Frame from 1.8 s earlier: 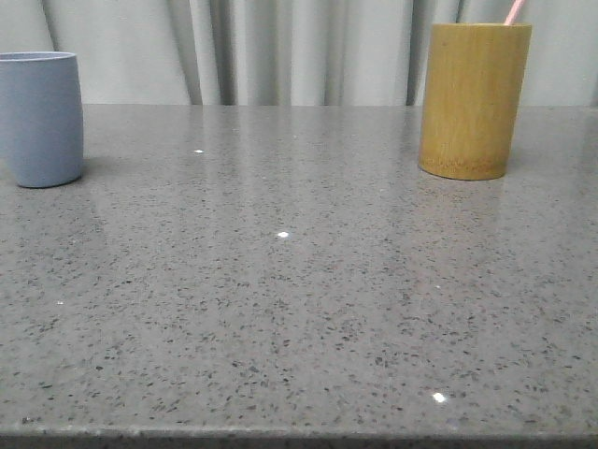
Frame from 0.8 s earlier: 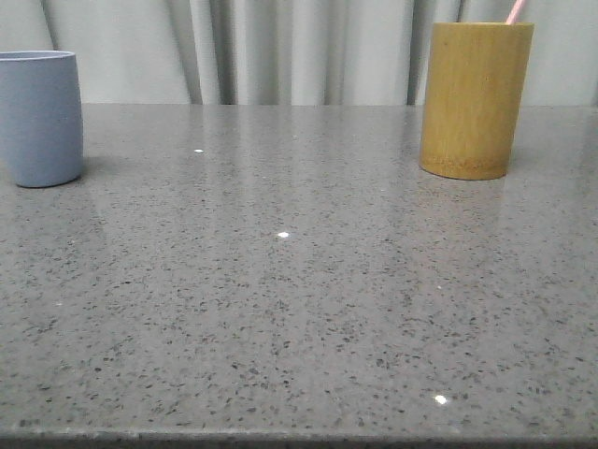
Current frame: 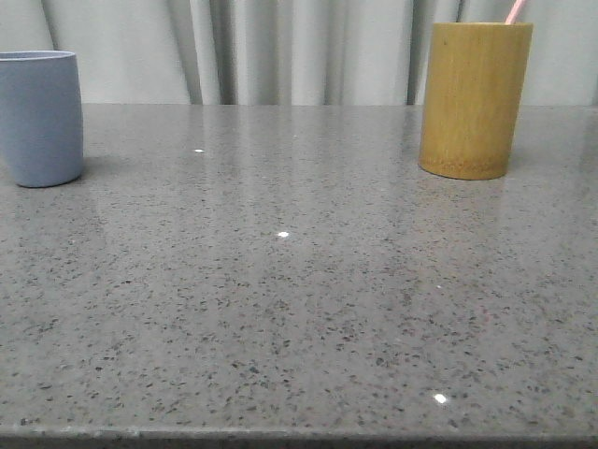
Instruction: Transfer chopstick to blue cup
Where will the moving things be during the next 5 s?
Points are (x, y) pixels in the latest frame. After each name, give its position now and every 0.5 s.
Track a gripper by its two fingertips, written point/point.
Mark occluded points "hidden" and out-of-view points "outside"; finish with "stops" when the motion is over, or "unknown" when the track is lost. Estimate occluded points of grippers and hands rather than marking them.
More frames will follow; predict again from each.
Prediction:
blue cup: (39, 119) (39, 119) (39, 119) (39, 119) (39, 119) (46, 105) (86, 72) (202, 54) (232, 90) (252, 113) (257, 116)
black left gripper: outside outside outside outside outside (0, 69)/(30, 60) (25, 44)/(39, 36) (141, 24)/(154, 18) (180, 61)/(195, 54) (202, 84)/(225, 75) (198, 84)/(242, 71)

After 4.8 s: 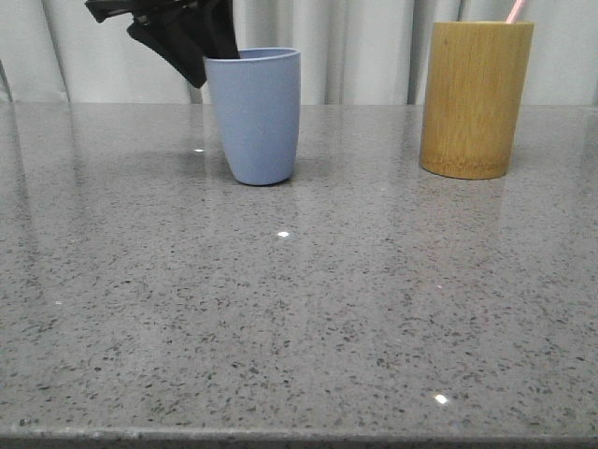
black left gripper: (200, 86)/(234, 74) (196, 80)/(255, 67) outside outside outside outside outside outside outside outside outside

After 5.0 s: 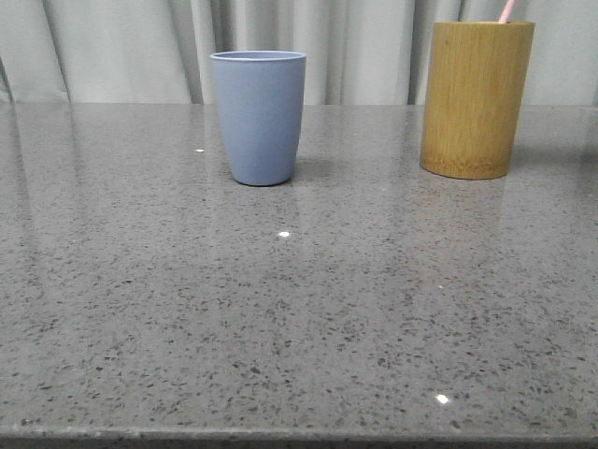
pink chopstick: (503, 22) (515, 4) hidden hidden (266, 14) (273, 33) (264, 36) (255, 38) (249, 39) stops

